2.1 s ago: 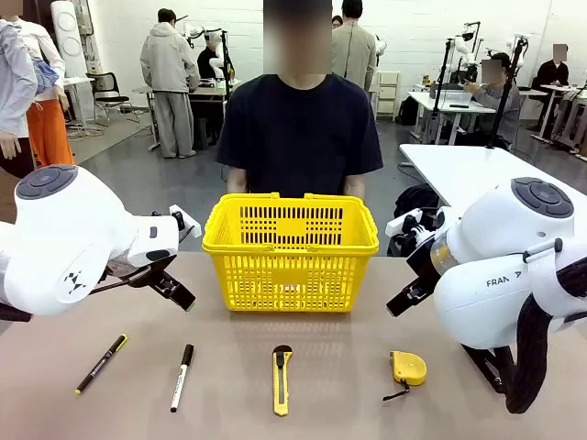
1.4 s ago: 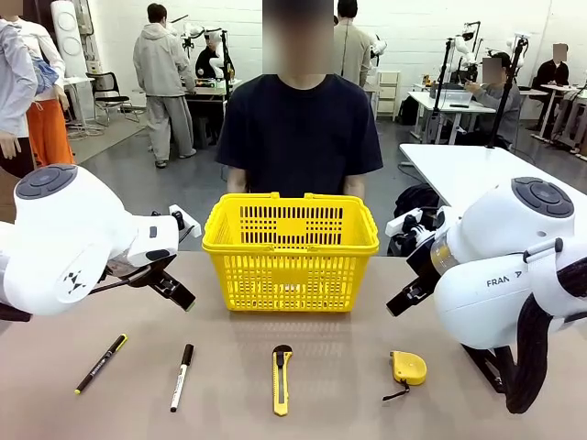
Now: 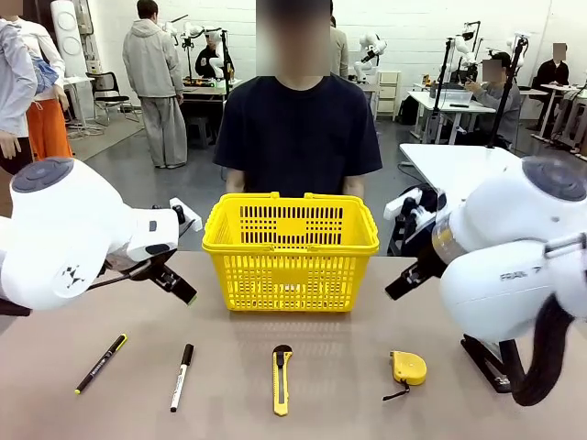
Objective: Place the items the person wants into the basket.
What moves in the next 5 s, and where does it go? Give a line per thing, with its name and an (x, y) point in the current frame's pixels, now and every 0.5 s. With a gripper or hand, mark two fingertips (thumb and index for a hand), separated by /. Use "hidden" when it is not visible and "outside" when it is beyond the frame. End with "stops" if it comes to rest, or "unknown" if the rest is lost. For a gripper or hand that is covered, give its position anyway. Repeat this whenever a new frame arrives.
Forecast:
hand on the left: outside outside outside outside outside outside outside outside (244, 174)/(244, 178) (209, 141)/(195, 145) (187, 236)/(177, 269)
robot's left gripper: (192, 297)/(163, 275) (151, 208)/(119, 177) (136, 173)/(102, 138) (136, 167)/(105, 136) (46, 120)/(46, 110) outside outside outside outside stops
robot's right gripper: (421, 269)/(390, 291) (485, 210)/(445, 243) (495, 187)/(452, 223) (500, 180)/(461, 213) outside/(585, 137) outside outside outside outside stops

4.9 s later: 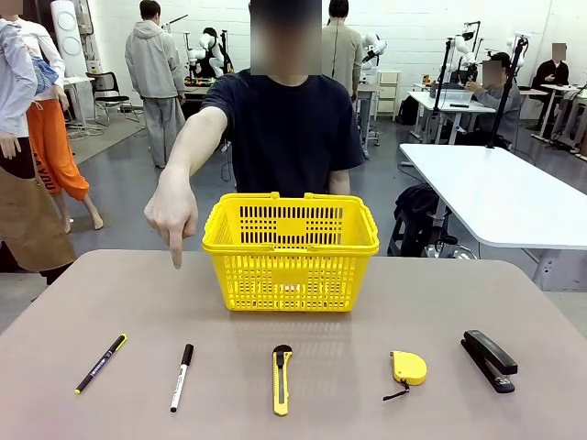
hand on the left: (188, 235)/(178, 268) (184, 239)/(175, 274) (175, 238)/(168, 274) (181, 223)/(173, 257) (192, 213)/(184, 245) (194, 217)/(187, 251) (199, 218)/(192, 252) (198, 218)/(191, 252) (200, 219)/(192, 254) (204, 220)/(194, 240) outside
robot's left gripper: outside outside outside outside (26, 230)/outside (94, 286)/(46, 272) (99, 290)/(52, 276) (102, 295)/(55, 280) (168, 330)/(118, 315) (198, 370)/(149, 362) (194, 385)/(146, 377)

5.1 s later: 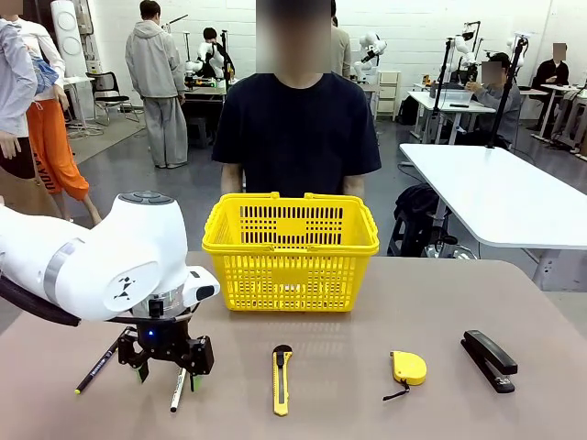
white marker with black cap: (182, 378) (182, 378) (182, 378) (182, 378) (182, 378) (175, 365) (135, 305) (107, 275) (108, 276) (119, 273) (182, 244)
robot's left gripper: (194, 387)/(146, 380) (196, 388)/(149, 381) (190, 392)/(160, 387) (194, 389)/(168, 384) (185, 385)/(179, 384) (180, 379)/(175, 379) (123, 310)/(116, 309) (107, 283)/(99, 282) (107, 285)/(100, 284) (107, 285)/(100, 284) (180, 256)/(175, 254)

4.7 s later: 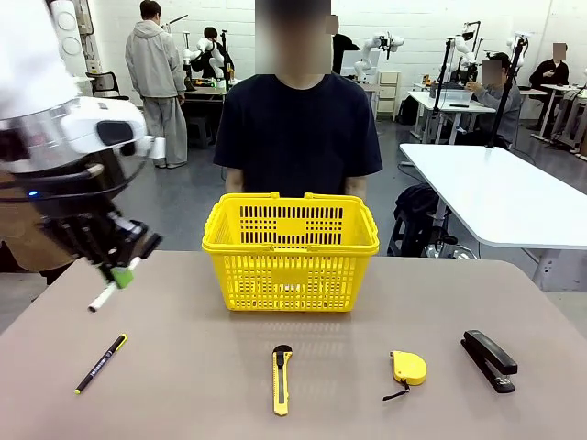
white marker with black cap: (126, 272) (219, 225) (248, 221) (258, 218) (266, 214) (273, 213) (272, 223) (271, 233) (271, 241) (279, 295) (279, 295)
robot's left gripper: (120, 283)/(112, 282) (213, 235)/(208, 233) (249, 222)/(245, 219) (253, 225)/(250, 222) (254, 225)/(251, 222) (268, 217)/(265, 214) (265, 226)/(263, 224) (266, 237)/(264, 235) (267, 248)/(263, 243) (272, 249)/(264, 239) (276, 248)/(259, 230)

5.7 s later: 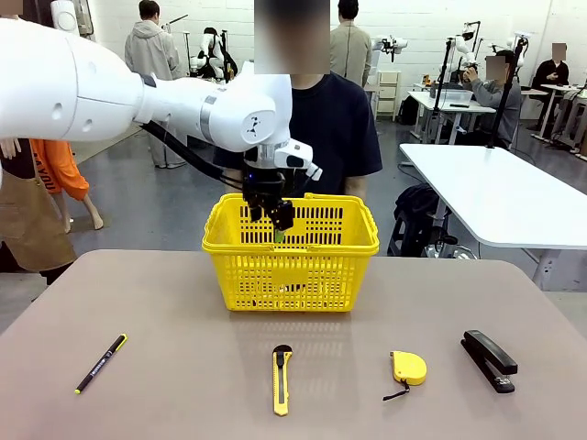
hand on the right: outside outside outside outside outside outside outside outside outside (313, 177)/(316, 188) (309, 191)/(311, 206)
robot's left gripper: (278, 243)/(257, 224) (265, 188)/(238, 165) (177, 212)/(146, 184) (165, 225)/(133, 201) (167, 223)/(135, 199) (148, 214)/(125, 202) outside outside outside outside outside

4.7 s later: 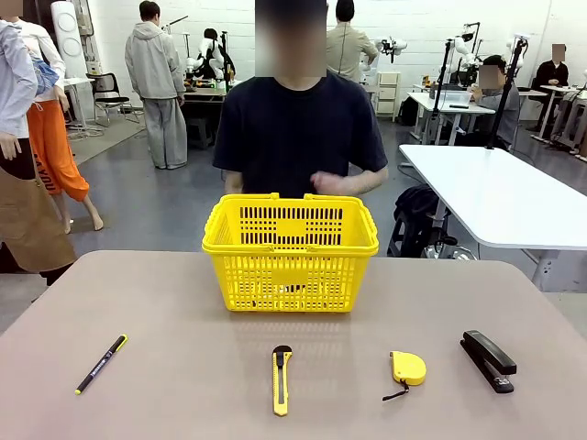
hand on the right: (313, 177)/(316, 188) (306, 200)/(307, 218) (299, 223)/(299, 249) (293, 246)/(291, 280) (283, 242)/(283, 276) (289, 239)/(287, 273) (292, 237)/(289, 270) (290, 240)/(287, 274) (288, 243)/(285, 277) (288, 244)/(287, 279) (290, 244)/(291, 280)
robot's left gripper: outside outside outside outside outside outside (17, 172)/(12, 169) (163, 246)/(126, 236) (192, 277)/(148, 270) (195, 278)/(151, 270) (215, 325)/(167, 308)

